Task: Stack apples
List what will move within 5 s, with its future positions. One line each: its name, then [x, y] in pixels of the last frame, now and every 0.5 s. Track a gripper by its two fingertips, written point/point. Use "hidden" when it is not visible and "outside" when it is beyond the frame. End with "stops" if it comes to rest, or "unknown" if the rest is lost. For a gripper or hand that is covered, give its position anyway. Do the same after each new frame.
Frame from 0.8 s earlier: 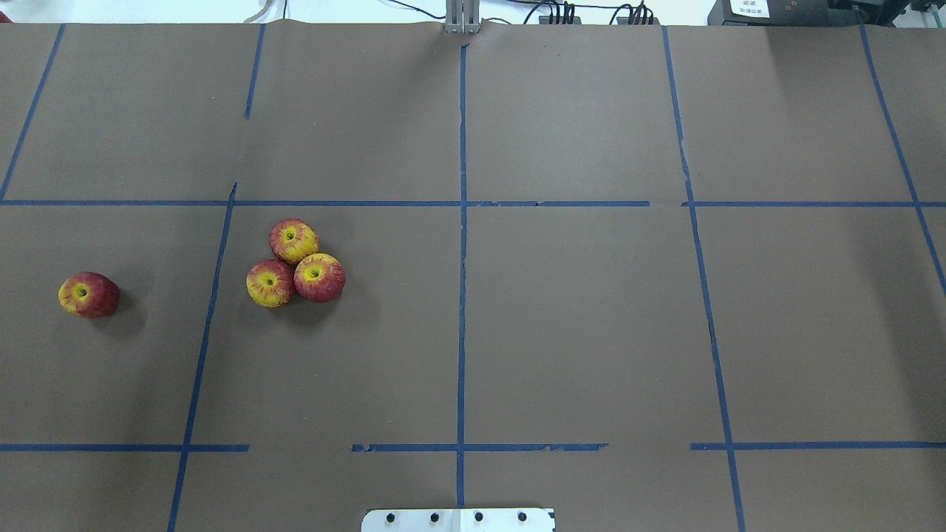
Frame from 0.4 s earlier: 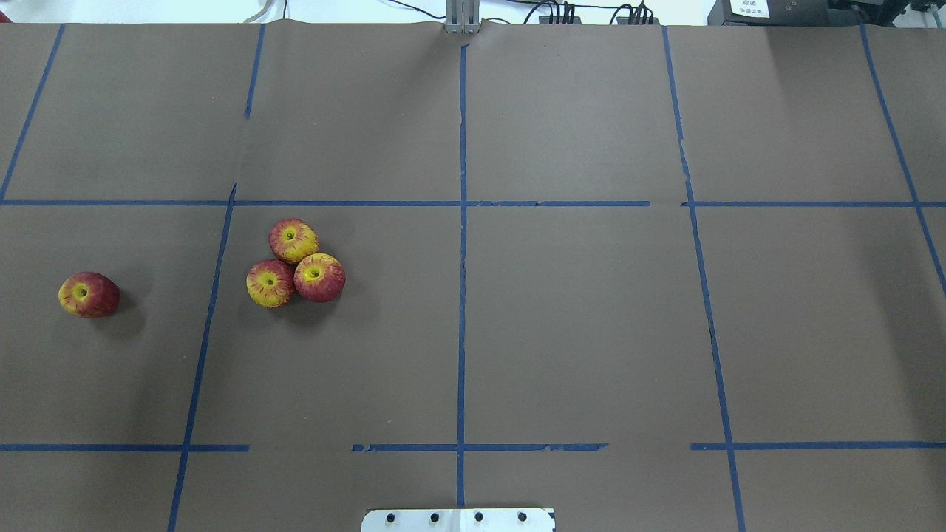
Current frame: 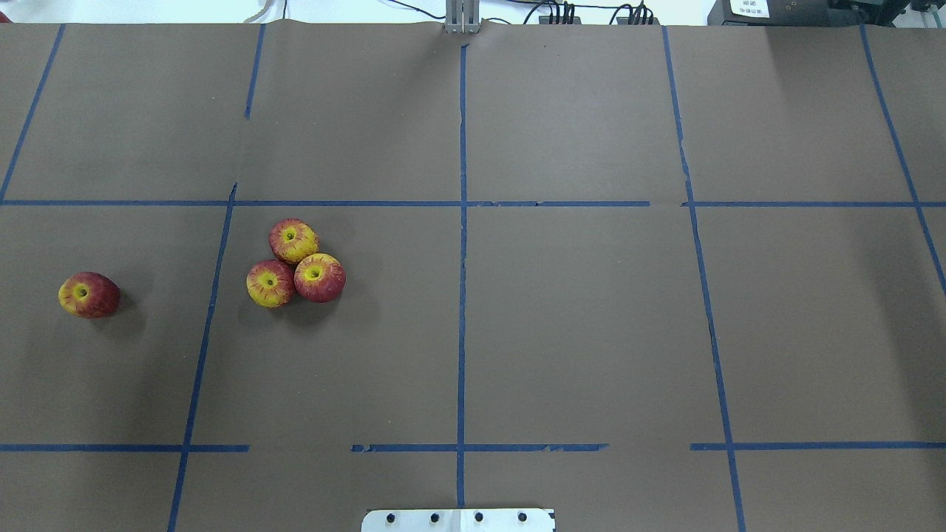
red and yellow apple: [89, 294] [89, 294] [89, 294] [89, 294] [92, 295] [119, 278] [224, 247] [276, 252] [279, 256] stops
robot's left gripper: outside [6, 248]/[58, 251] [49, 275]/[104, 275] [59, 288]/[113, 288] [69, 299]/[119, 300] [122, 270]/[164, 271] [212, 238]/[254, 236] [259, 260]/[300, 258] [262, 263]/[304, 261] [257, 265]/[309, 263] [231, 237]/[289, 233]

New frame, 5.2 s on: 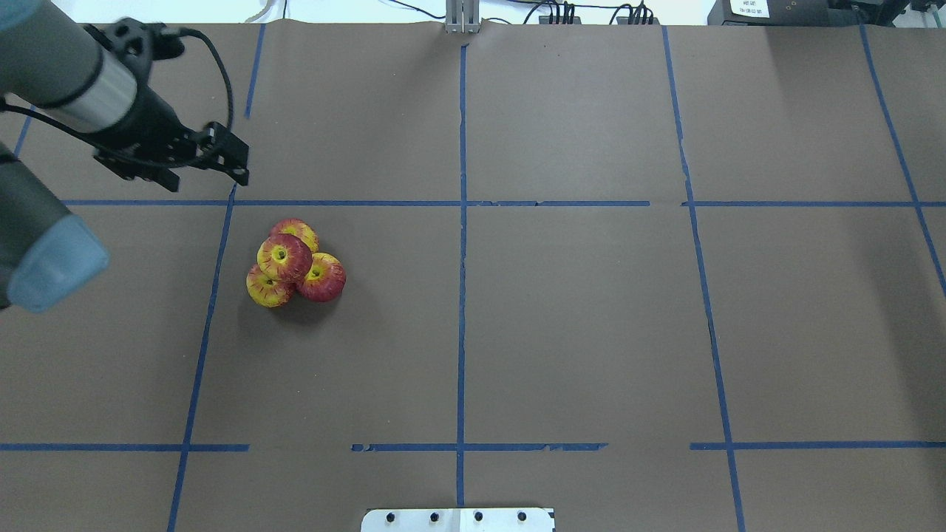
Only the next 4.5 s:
robot's left gripper: [176, 187]/[239, 183] outside/[50, 168] outside outside outside outside outside outside stops

